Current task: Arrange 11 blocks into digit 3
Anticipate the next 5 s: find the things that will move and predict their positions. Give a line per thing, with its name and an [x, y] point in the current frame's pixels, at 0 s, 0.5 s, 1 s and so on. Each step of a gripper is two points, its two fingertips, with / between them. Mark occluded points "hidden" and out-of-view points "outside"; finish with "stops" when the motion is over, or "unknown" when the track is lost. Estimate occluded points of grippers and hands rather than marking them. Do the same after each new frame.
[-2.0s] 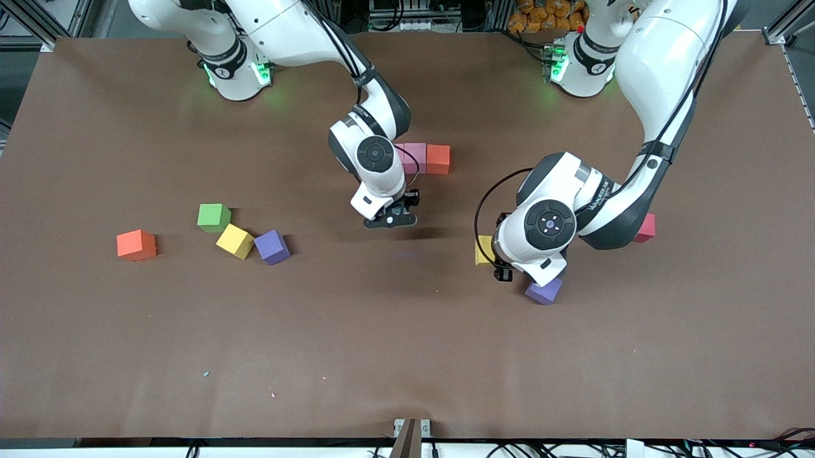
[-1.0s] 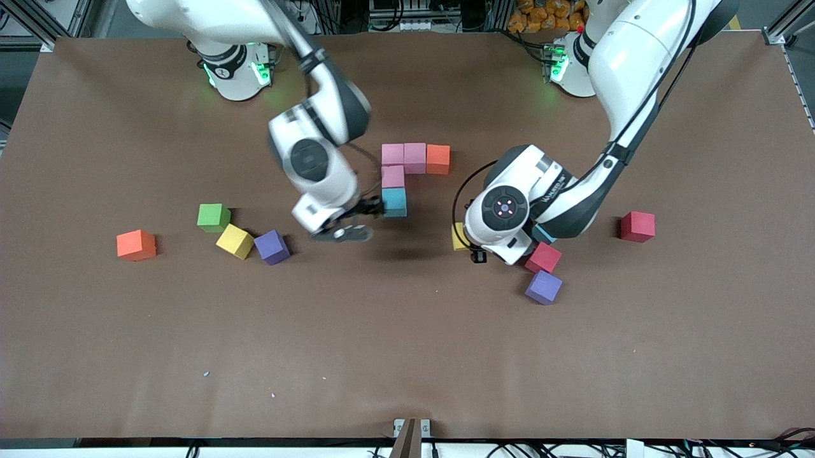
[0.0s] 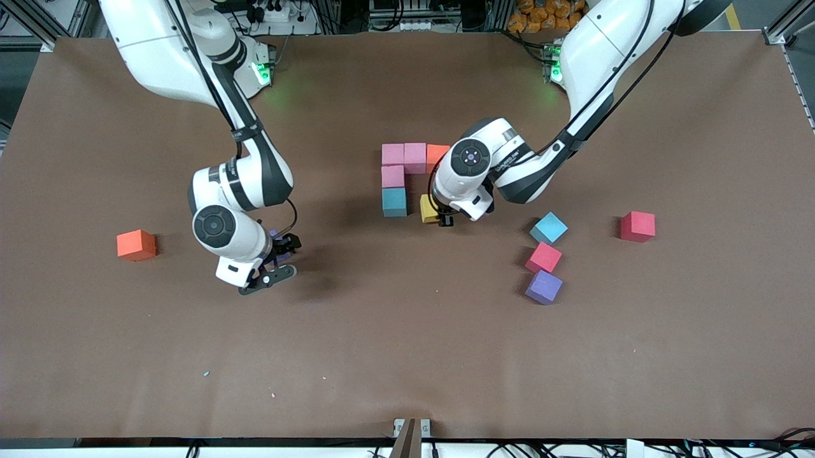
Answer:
yellow cube: [432, 209] [428, 202] [425, 201] [421, 200] stops
purple cube: [271, 247] [276, 251] [278, 252] [279, 252] [285, 254] [304, 256] [321, 258] [332, 259] [351, 257] [371, 255] [380, 249]
robot's left gripper: [440, 218]/[438, 200] [434, 211]/[432, 194] [430, 210]/[429, 193] [427, 211]/[425, 194] [425, 210]/[424, 193] [422, 211]/[421, 194] [423, 216]/[421, 188] [419, 218]/[417, 189] [423, 213]/[421, 183] [456, 236]/[455, 205] [494, 258]/[497, 226]
robot's right gripper: [258, 264]/[291, 250] [261, 263]/[292, 249] [261, 258]/[290, 244] [267, 256]/[286, 247] [271, 260]/[290, 251] [284, 259]/[303, 251] [313, 258]/[333, 252] [323, 258]/[343, 254] [338, 259]/[358, 257] [361, 253]/[380, 252] [370, 247]/[389, 245]

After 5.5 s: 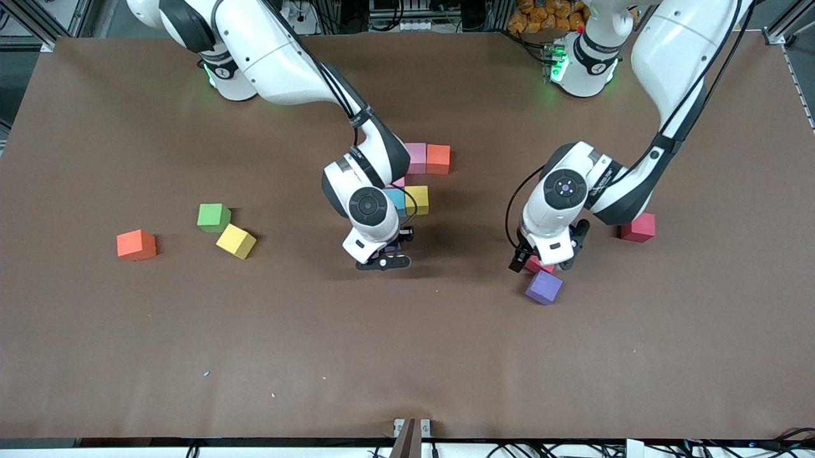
purple cube: [390, 244] [393, 241] [396, 237] [396, 234] [396, 232] [396, 230] stops
robot's left gripper: [516, 265]/[530, 235] [518, 264]/[535, 237] [522, 270]/[543, 243] [527, 264]/[557, 245] [529, 259]/[565, 253] [519, 249]/[555, 257] [520, 244]/[553, 261] [524, 245]/[556, 261] [533, 248]/[565, 265] stops
robot's right gripper: [378, 242]/[397, 241] [382, 240]/[401, 238] [385, 237]/[404, 235] [386, 235]/[404, 233] [386, 234]/[405, 232] [386, 233]/[405, 231] [386, 231]/[405, 229] [384, 230]/[406, 228] [379, 229]/[412, 227] [344, 235]/[380, 232] [292, 249]/[329, 245]

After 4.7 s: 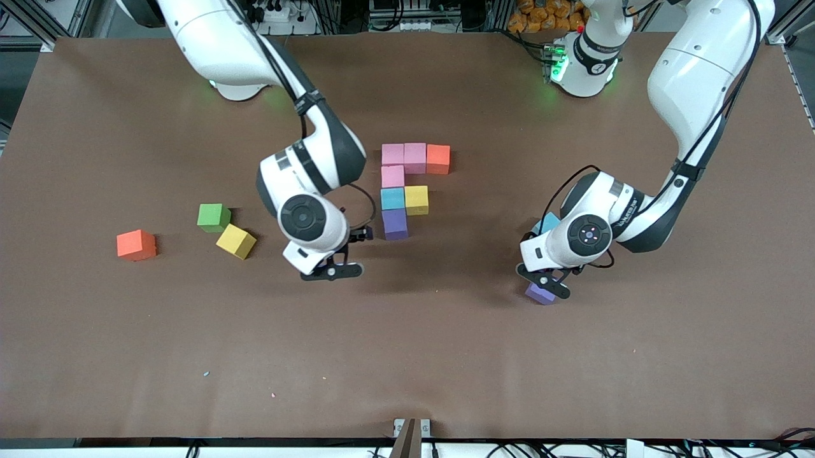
crimson cube: hidden hidden hidden hidden [511, 240] [493, 238] [475, 229] [459, 221] [451, 214] [447, 208] [444, 205]
yellow cube: [236, 240] [236, 240] [236, 240] [236, 240] [236, 240] [236, 240] [236, 240] [237, 241] [251, 244] [295, 252] [340, 261]
robot's left gripper: [531, 249]/[562, 265] [533, 251]/[562, 267] [533, 256]/[554, 263] [511, 253]/[532, 251] [502, 249]/[516, 233] [491, 249]/[492, 227] [471, 241]/[468, 220] [459, 232]/[455, 212] [449, 226]/[447, 206] [446, 217]/[445, 198] [442, 214]/[441, 195]
robot's right gripper: [324, 240]/[361, 237] [264, 253]/[301, 248] [239, 252]/[275, 242] [227, 257]/[259, 241] [228, 257]/[256, 236] [221, 256]/[248, 235] [224, 254]/[250, 233] [229, 252]/[247, 237] [242, 254]/[259, 242] [285, 259]/[305, 249] [328, 265]/[349, 260]

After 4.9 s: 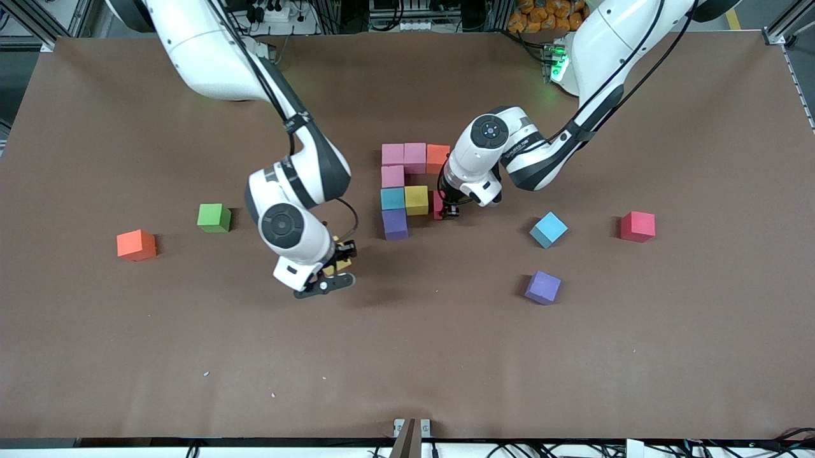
yellow cube: [335, 258] [356, 268] [375, 270] [386, 263] [392, 257] hidden hidden hidden hidden hidden hidden
robot's left gripper: [443, 215]/[441, 196] [441, 214]/[440, 195] [439, 213]/[438, 194] [440, 212]/[438, 193] [438, 210]/[436, 191] [437, 209]/[436, 191] [434, 209]/[434, 183] [435, 213]/[434, 184] [429, 209]/[429, 180] [451, 227]/[449, 196] [483, 255]/[482, 223]
robot's right gripper: [321, 264]/[342, 258] [346, 272]/[367, 269] [362, 273]/[383, 272] [378, 262]/[399, 262] [383, 256]/[404, 256] [388, 254]/[408, 255] [389, 253]/[409, 253] [391, 251]/[411, 251] [389, 252]/[409, 253] [384, 252]/[414, 253] [380, 257]/[415, 258]

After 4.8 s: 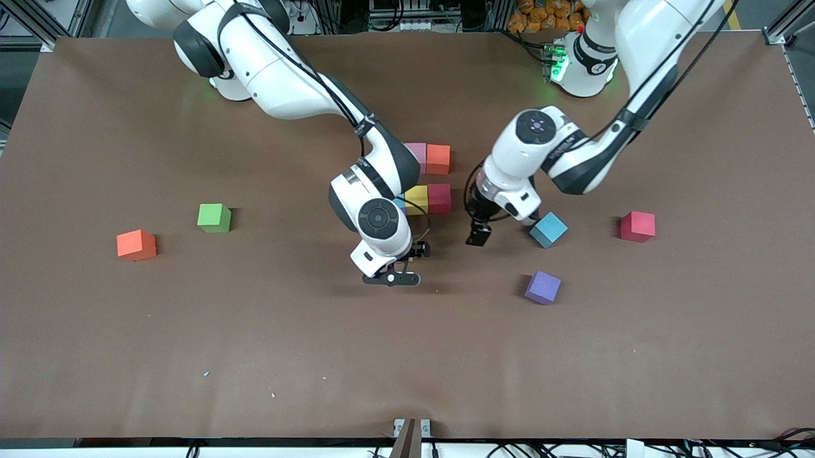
purple cube: [544, 288] [544, 288] [544, 288] [544, 288] [544, 288] [544, 288] [544, 288] [542, 288] [532, 286] [500, 278] [466, 266]
robot's left gripper: [470, 243]/[468, 212] [499, 268]/[498, 235] [526, 292]/[523, 256] [550, 310]/[552, 274] [550, 302]/[558, 268] [551, 302]/[562, 269] [545, 304]/[556, 271] [540, 302]/[552, 271] [536, 297]/[544, 278] [500, 290]/[503, 271] [466, 275]/[465, 256]
robot's right gripper: [383, 254]/[417, 255] [347, 264]/[383, 261] [274, 278]/[313, 273] [197, 286]/[235, 274] [160, 254]/[200, 240] [116, 219]/[162, 205] [70, 195]/[123, 179] [39, 170]/[92, 154] [31, 176]/[83, 163] [1, 164]/[52, 164] outside/[49, 160]

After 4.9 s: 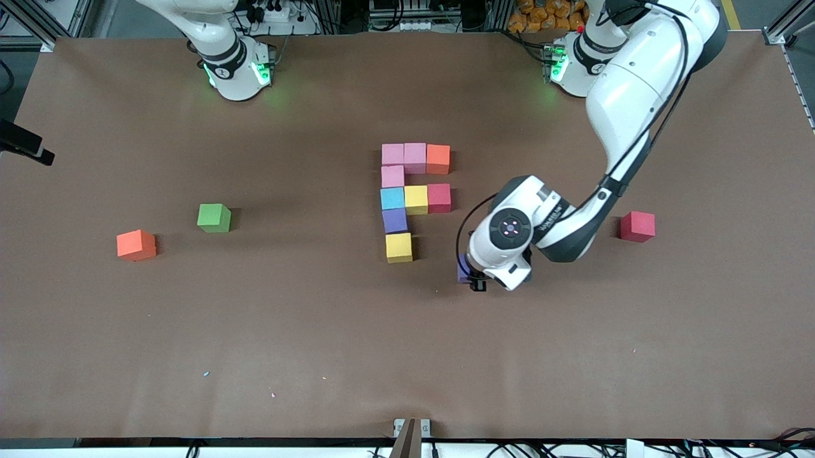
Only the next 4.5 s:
purple cube: [470, 268] [450, 258] [441, 253] [432, 249] [428, 248] [425, 248] stops
robot's left gripper: [471, 278]/[470, 259] [452, 267]/[451, 248] [442, 264]/[441, 245] [432, 258]/[431, 239] [430, 260]/[429, 241] [426, 257]/[424, 239] [424, 255]/[422, 237] [422, 253]/[420, 235] [421, 254]/[419, 235] [421, 262]/[418, 230]
robot's right gripper: [0, 158]/[51, 161] [4, 163]/[58, 165] [41, 180]/[93, 182] [50, 182]/[102, 183] [54, 184]/[105, 185] stops

